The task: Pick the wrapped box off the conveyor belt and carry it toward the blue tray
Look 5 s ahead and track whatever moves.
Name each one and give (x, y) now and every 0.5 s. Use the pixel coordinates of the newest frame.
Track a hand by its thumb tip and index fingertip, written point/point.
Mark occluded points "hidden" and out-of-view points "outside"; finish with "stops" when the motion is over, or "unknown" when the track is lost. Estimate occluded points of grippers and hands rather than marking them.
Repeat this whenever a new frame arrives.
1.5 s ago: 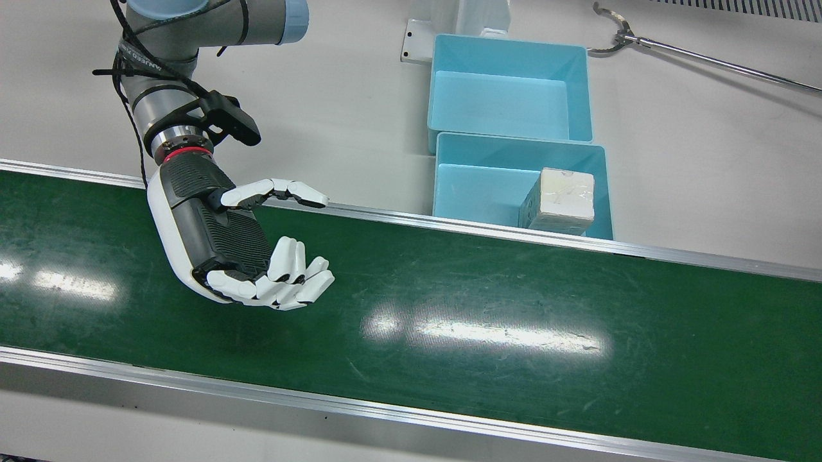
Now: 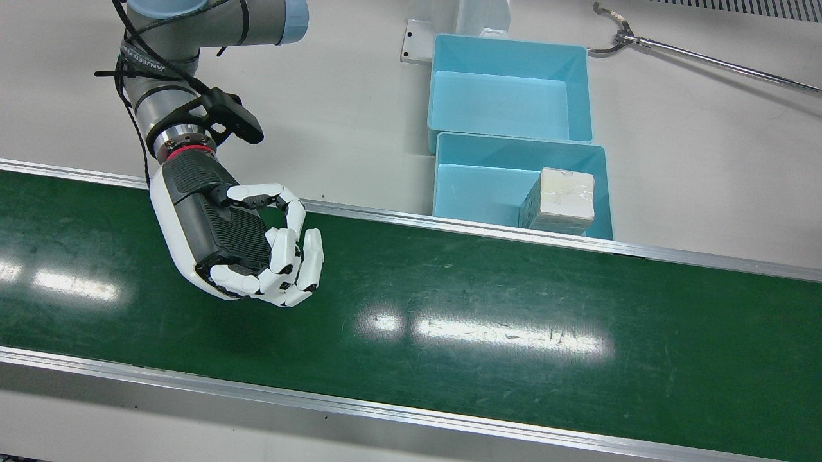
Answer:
white and black five-fingered robot hand: (294, 237)/(284, 234) (299, 203)/(300, 267) (303, 169)/(315, 301) (304, 152)/(319, 326) (302, 164)/(307, 331) (301, 178)/(303, 332) (297, 185)/(297, 334) (288, 182)/(286, 337) (278, 179)/(276, 341) (290, 178)/(290, 334) (307, 177)/(312, 325)

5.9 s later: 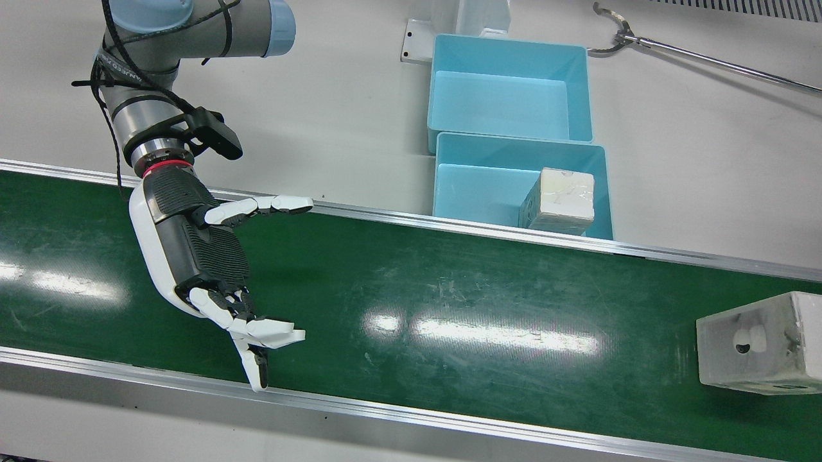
white plastic-wrapped box: (786, 343) (763, 339) (740, 335) (717, 332) (689, 327) (663, 324) (637, 321) (610, 317) (583, 313) (557, 310) (532, 306)
white and black five-fingered robot hand: (312, 203)/(304, 335) (318, 205)/(310, 339) (323, 206)/(315, 342) (327, 204)/(320, 345) (325, 182)/(322, 343) (327, 178)/(325, 341) (330, 175)/(327, 340) (332, 177)/(331, 333) (335, 180)/(335, 329) (337, 184)/(336, 330) (339, 187)/(338, 332)

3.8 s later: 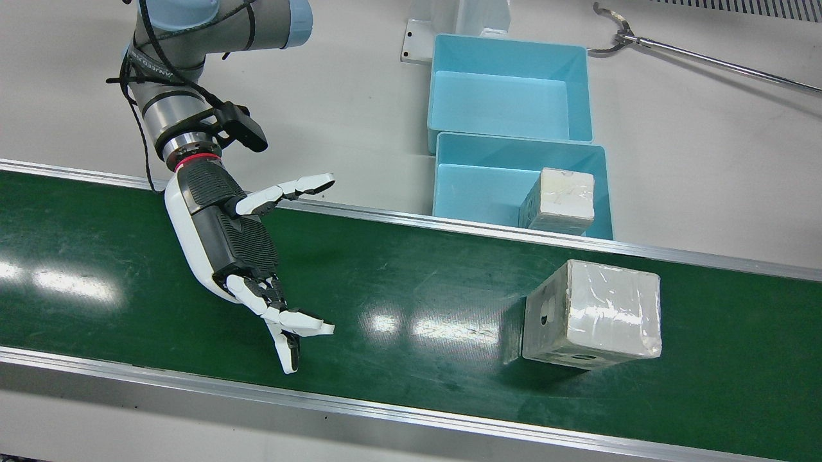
white plastic-wrapped box: (592, 314) (567, 311) (541, 308) (515, 304) (490, 300) (462, 296) (434, 292) (407, 288) (379, 285) (352, 282) (329, 278)
white and black five-fingered robot hand: (334, 178)/(334, 329) (336, 182)/(336, 330) (338, 186)/(337, 331) (340, 190)/(339, 332) (323, 202)/(310, 340) (323, 205)/(309, 343) (330, 204)/(317, 346) (336, 203)/(325, 348) (342, 208)/(330, 350) (346, 213)/(336, 349) (339, 221)/(339, 335)

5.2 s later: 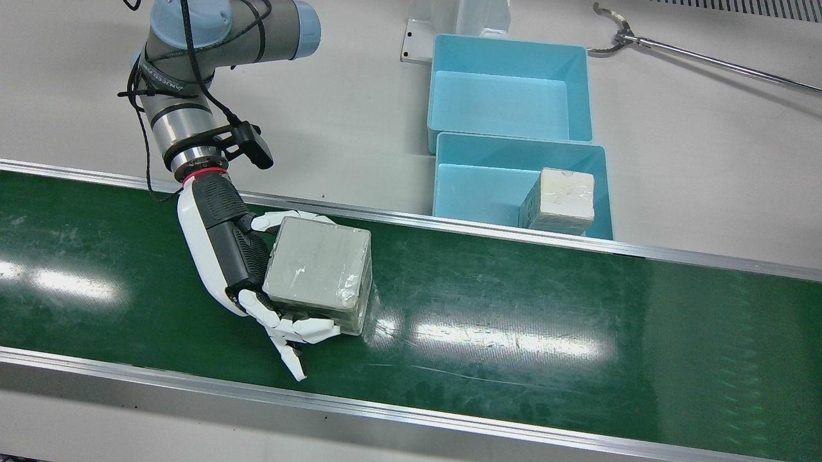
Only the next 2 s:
white plastic-wrapped box: (319, 276) (362, 233) (405, 189) (448, 149) (488, 122)
white and black five-fingered robot hand: (335, 225)/(340, 329) (363, 189)/(369, 272) (391, 153)/(398, 215) (421, 118)/(431, 162) (463, 93)/(482, 129)

